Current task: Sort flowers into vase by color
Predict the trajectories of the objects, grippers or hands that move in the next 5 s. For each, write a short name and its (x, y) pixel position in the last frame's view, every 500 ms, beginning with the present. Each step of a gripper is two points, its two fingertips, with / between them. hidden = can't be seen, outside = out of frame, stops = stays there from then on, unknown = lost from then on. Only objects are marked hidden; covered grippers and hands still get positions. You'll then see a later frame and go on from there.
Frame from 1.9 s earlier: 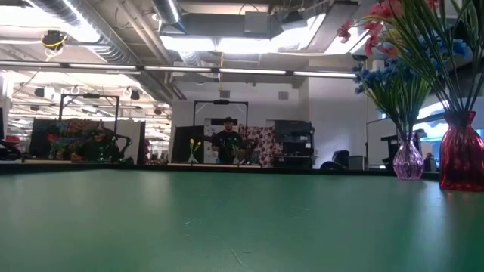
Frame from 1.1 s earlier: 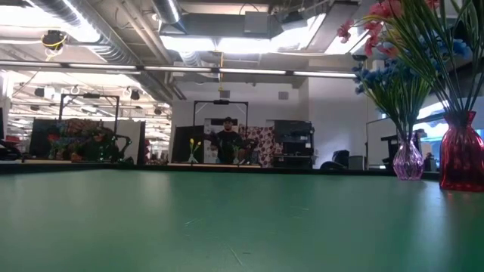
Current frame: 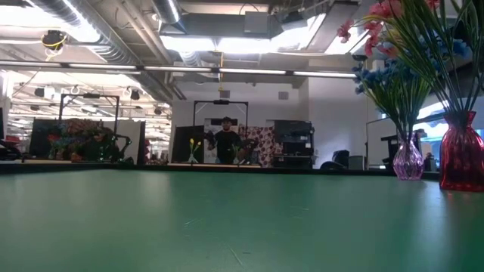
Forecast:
robot's left gripper: outside outside outside outside outside outside outside outside outside outside (133, 33)/outside

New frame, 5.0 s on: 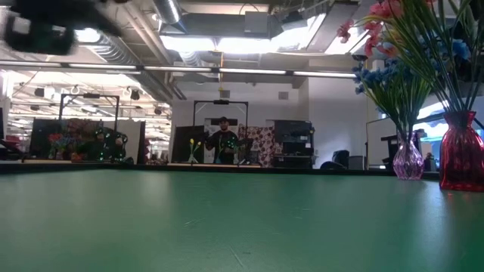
robot's left gripper: (133, 33)/outside outside outside outside outside outside outside (164, 38)/(165, 36) outside outside outside

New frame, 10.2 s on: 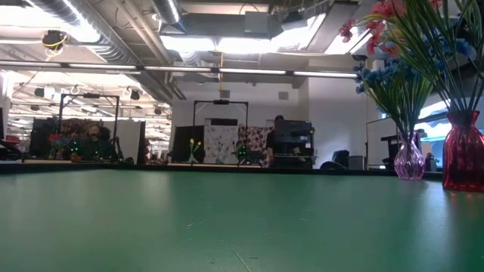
robot's left gripper: outside outside outside outside outside outside outside outside (148, 15)/(138, 2) (140, 49)/(134, 39) (134, 46)/(125, 37)

